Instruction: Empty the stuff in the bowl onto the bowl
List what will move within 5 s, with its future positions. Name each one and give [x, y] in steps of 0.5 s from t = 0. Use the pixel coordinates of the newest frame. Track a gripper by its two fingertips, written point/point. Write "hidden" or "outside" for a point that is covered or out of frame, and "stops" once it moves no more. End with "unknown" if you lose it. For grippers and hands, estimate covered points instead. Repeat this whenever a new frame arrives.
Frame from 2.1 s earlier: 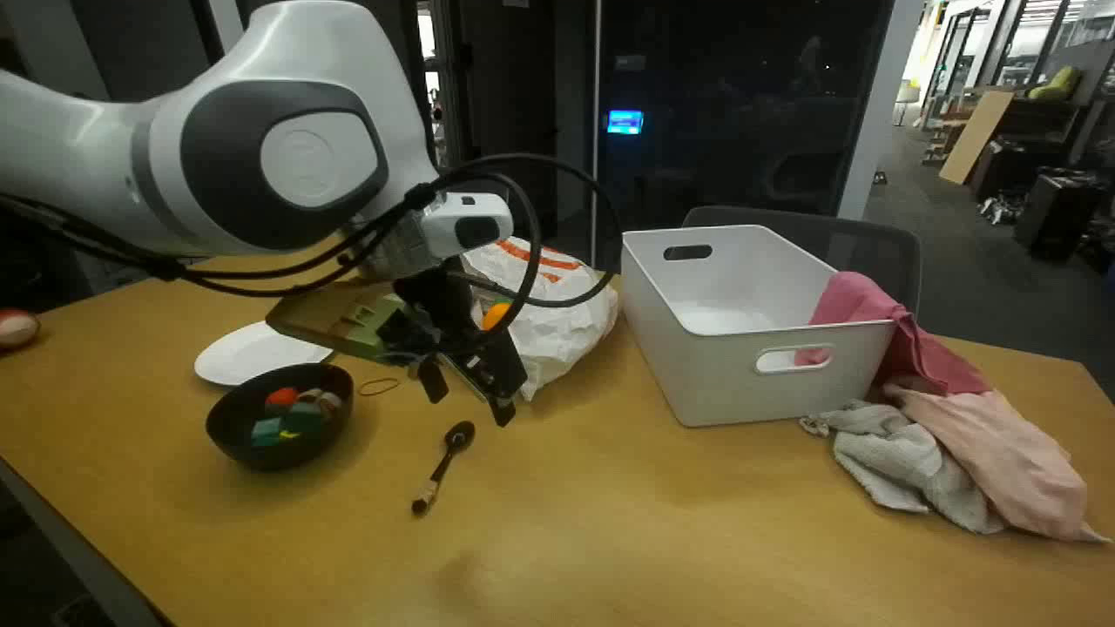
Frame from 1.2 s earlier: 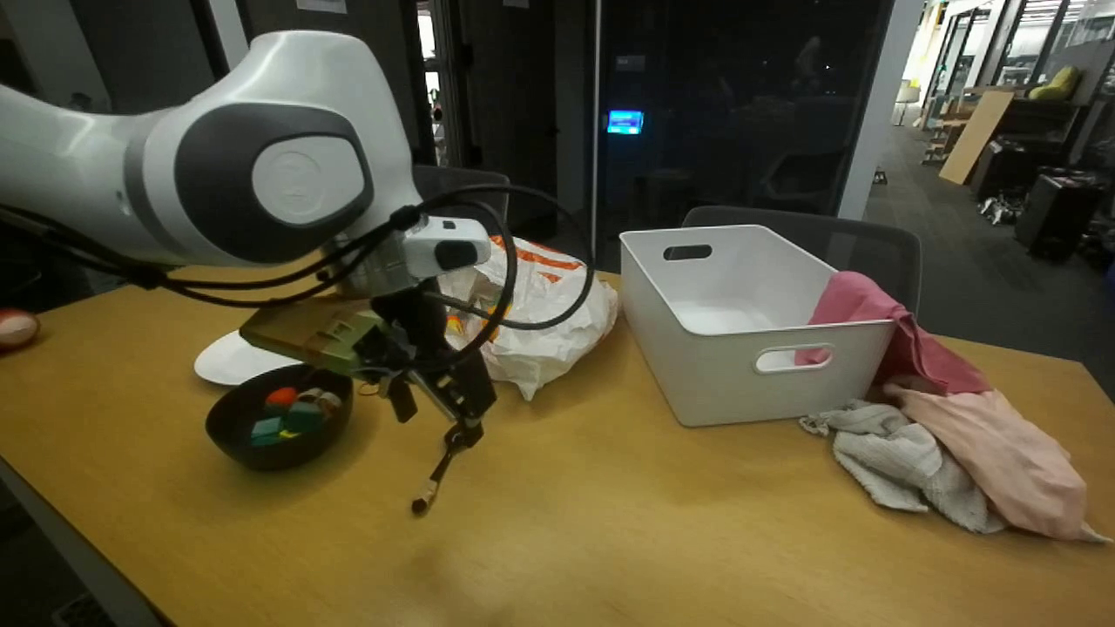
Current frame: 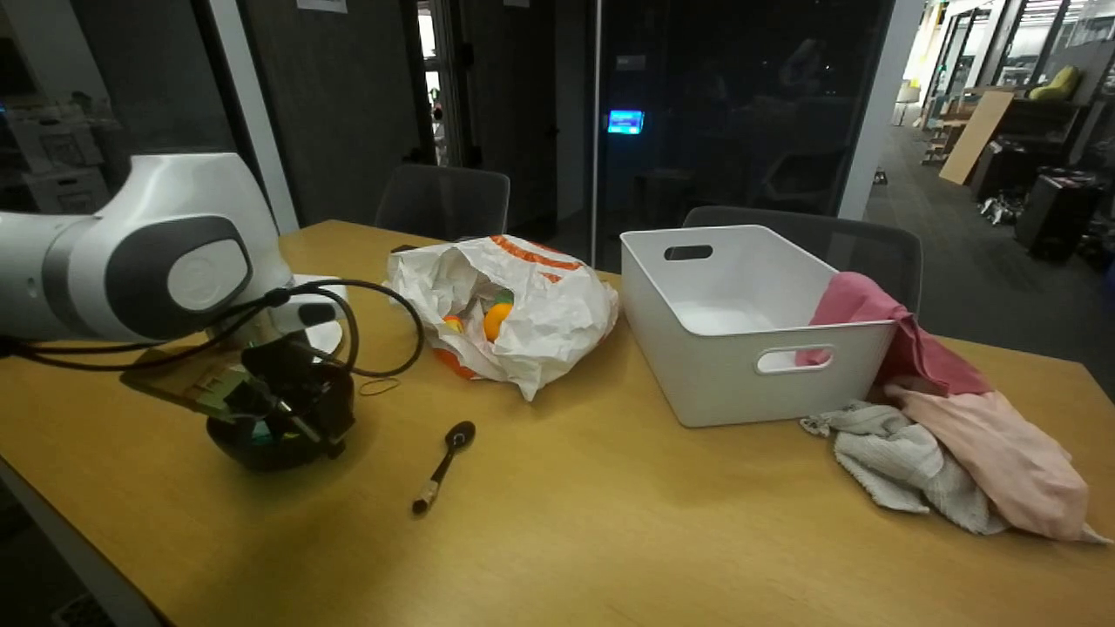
black bowl: [279, 416] [279, 418] [253, 430] [250, 414] [250, 393] [249, 373] [245, 357] [254, 354] stops
white plate: [265, 350] [268, 347] [268, 347] [268, 347] [268, 347] [270, 344] [277, 332] [283, 323] stops
red toy fruit: hidden hidden [223, 428] hidden hidden hidden hidden [232, 363] [244, 361] stops
green block: hidden hidden [258, 428] hidden hidden hidden hidden hidden [279, 355] stops
teal block: [267, 432] hidden [235, 453] hidden hidden hidden hidden hidden hidden hidden hidden
gripper: [337, 453]/[284, 436] [326, 471]/[297, 461] [314, 443]/[307, 442] [322, 423]/[316, 423] [335, 393]/[330, 394] [292, 365]/[288, 367] [282, 328]/[278, 332] [254, 265]/[250, 269] [275, 287]/[262, 296] [279, 293]/[262, 305] [305, 292]/[274, 309]

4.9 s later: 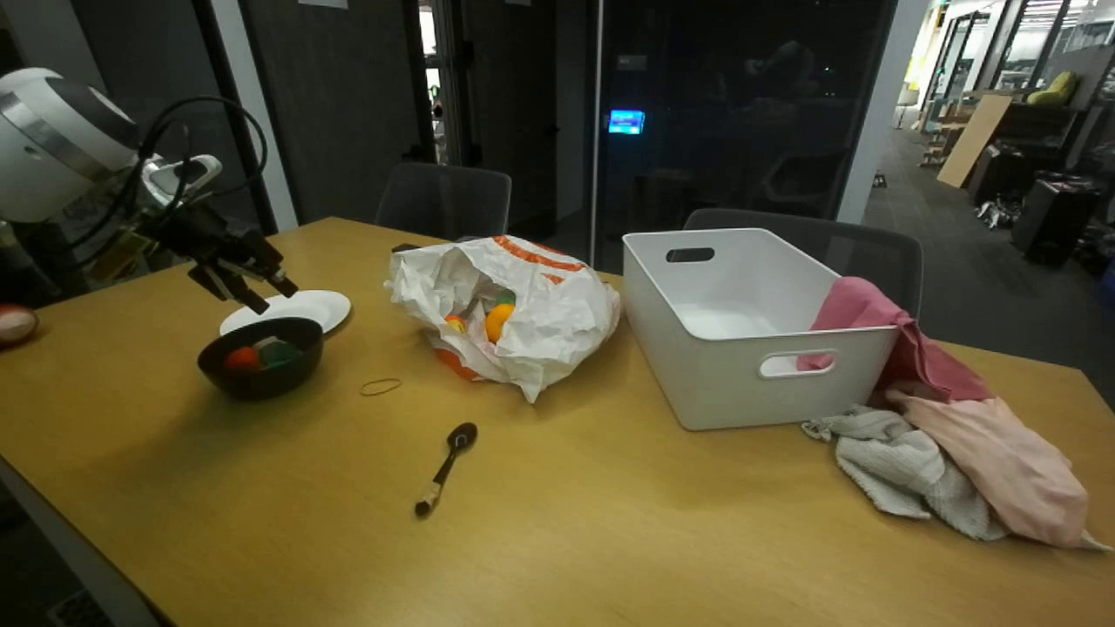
black bowl: [260, 359] [260, 359] [260, 359] [258, 359] [260, 356] [279, 339] [288, 321] [279, 305] [269, 289] [278, 265] [300, 235]
red toy fruit: [244, 361] [244, 361] [244, 361] [242, 361] [242, 361] [254, 352] hidden hidden hidden hidden [289, 300]
green block: [279, 355] [279, 355] [279, 355] hidden hidden hidden hidden hidden hidden hidden [70, 408]
gripper: [294, 294]/[268, 309] [327, 311]/[295, 320] [333, 355]/[297, 357] [323, 378]/[302, 378] [313, 359]/[307, 359] [327, 327]/[324, 328] [323, 293]/[320, 294] [311, 251]/[308, 252] [292, 255]/[290, 257] [264, 228]/[263, 230] [295, 199]/[294, 202]

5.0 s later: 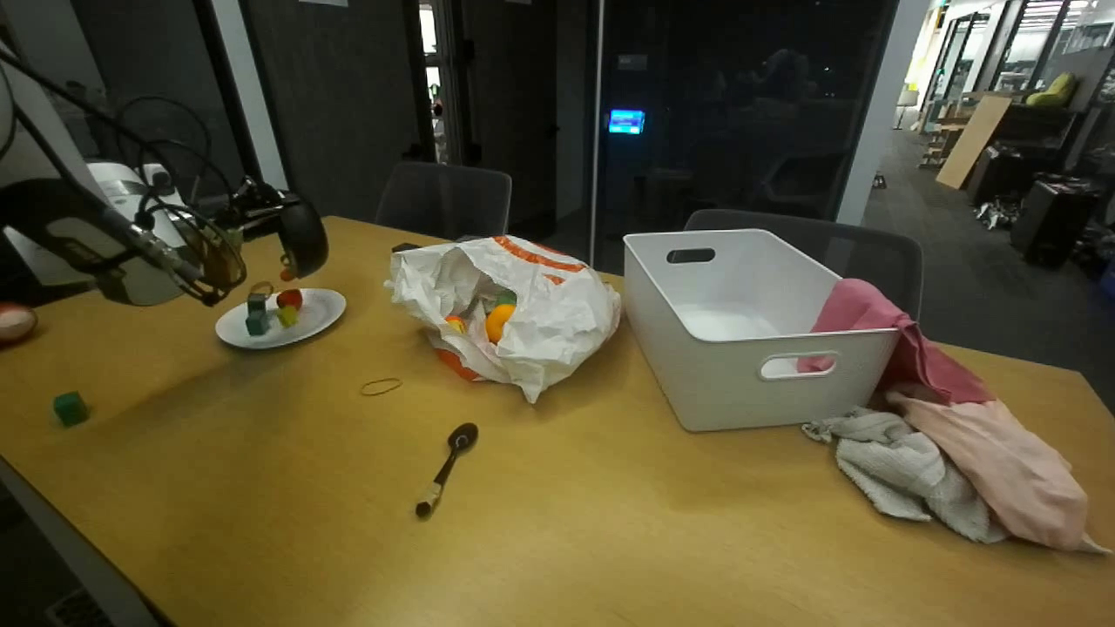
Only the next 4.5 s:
black bowl: [300, 235] [288, 237] [277, 240] [265, 251] [267, 230] [311, 195] [336, 217] [326, 270] [346, 355] [381, 367]
green block: [70, 408] [42, 422] [17, 435] stops
gripper: [295, 199]/[294, 202] [306, 210]/[305, 213] [261, 198]/[261, 201] [235, 202]/[236, 205] [235, 202]/[236, 205] [300, 144]/[301, 148] [326, 153]/[326, 157] [341, 219]/[339, 223] [338, 299]/[336, 301] [321, 333]/[312, 335]

